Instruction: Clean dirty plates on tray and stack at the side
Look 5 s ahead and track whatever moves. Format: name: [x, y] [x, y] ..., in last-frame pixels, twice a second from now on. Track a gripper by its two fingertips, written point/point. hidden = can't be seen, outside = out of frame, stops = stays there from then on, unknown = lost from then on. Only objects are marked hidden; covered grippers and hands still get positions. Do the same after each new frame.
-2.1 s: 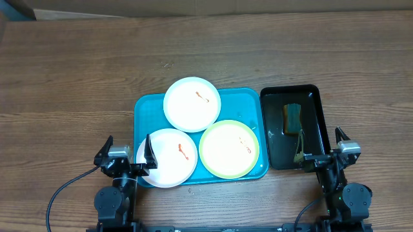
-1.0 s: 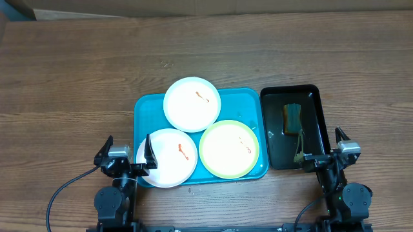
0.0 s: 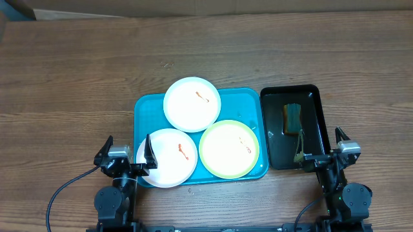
robot's left gripper: [113, 137]/[147, 135] [113, 136]/[147, 135] [118, 131]/[154, 135] [140, 96]/[170, 100] [171, 114]/[193, 106] [181, 119]/[206, 117] [177, 129]/[208, 130] [198, 138]/[210, 139] [197, 143]/[209, 145] stops
robot's right gripper: [300, 132]/[335, 129] [300, 132]/[335, 129] [300, 132]/[335, 129] [300, 132]/[335, 129] [301, 131]/[335, 128] [298, 132]/[330, 129] [302, 96]/[337, 100] [293, 108]/[316, 113] [289, 114]/[311, 120] [286, 129]/[306, 135] [287, 128]/[302, 132]

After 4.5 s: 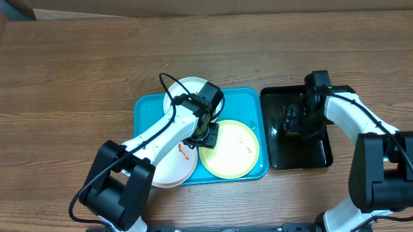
green and yellow sponge: [293, 121] [294, 126] [295, 132] [296, 137] [297, 138] [297, 138] [297, 137] [297, 137] [297, 140] stops
robot's right gripper: [286, 129]/[306, 135] [287, 128]/[302, 132] [285, 139]/[305, 145] [286, 130]/[306, 136] [285, 127]/[308, 134] [290, 124]/[305, 127] [286, 131]/[312, 137] [287, 134]/[313, 141] [286, 140]/[314, 148] [293, 144]/[304, 147] [298, 136]/[299, 137]

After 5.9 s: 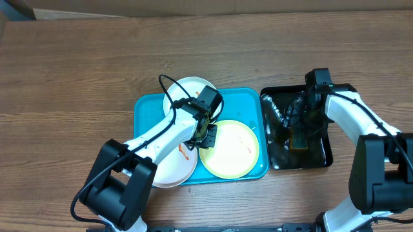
green and yellow sponge: [299, 138] [299, 138] [298, 137] [299, 136] [300, 133] [297, 133] [285, 128] [264, 128] [249, 142] stops
robot's right gripper: [287, 126]/[309, 133] [288, 130]/[309, 136] [295, 132]/[301, 134] [299, 133]/[299, 133] [302, 126]/[302, 126] [293, 126]/[293, 126] [289, 127]/[289, 127] [251, 127]/[251, 127] [247, 136]/[247, 136] [250, 139]/[250, 139] [235, 144]/[235, 144]

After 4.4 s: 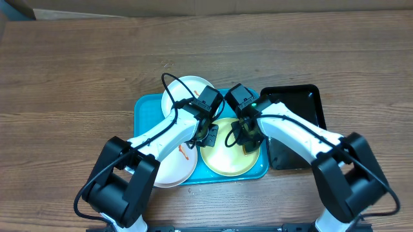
green and yellow sponge: [251, 144] [247, 147] [249, 135] [260, 130] [277, 131] [291, 131] [294, 133] [294, 133] [293, 133] [296, 133] [299, 131]
robot's right gripper: [249, 138]/[250, 138] [241, 143]/[241, 143] [232, 141]/[232, 141] [283, 120]/[283, 120] [281, 126]/[299, 129] [283, 127]/[304, 130] [284, 123]/[306, 127] [293, 122]/[304, 124] [287, 119]/[307, 125] [293, 132]/[308, 136] [293, 122]/[315, 128]

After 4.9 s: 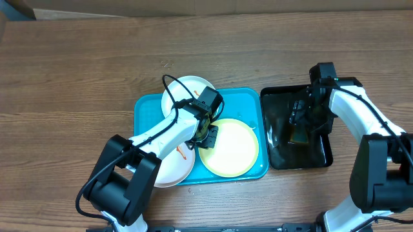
yellow plate: [228, 148] [229, 148] [224, 144] [226, 128] [251, 106] [277, 84] [292, 71] [292, 72] [250, 74] [180, 76] [111, 79]
robot's left gripper: [200, 141]/[205, 143] [202, 142]/[202, 142] [196, 137]/[196, 137] [199, 117]/[199, 117] [221, 83]/[221, 83] [253, 74]/[254, 74] [277, 64]/[278, 64] [277, 58]/[277, 58] [277, 82]/[277, 82] [183, 59]/[183, 59] [77, 85]/[77, 85]
robot's right gripper: [293, 123]/[315, 129] [296, 115]/[319, 122] [304, 107]/[329, 115] [326, 103]/[350, 116] [345, 99]/[371, 118] stops

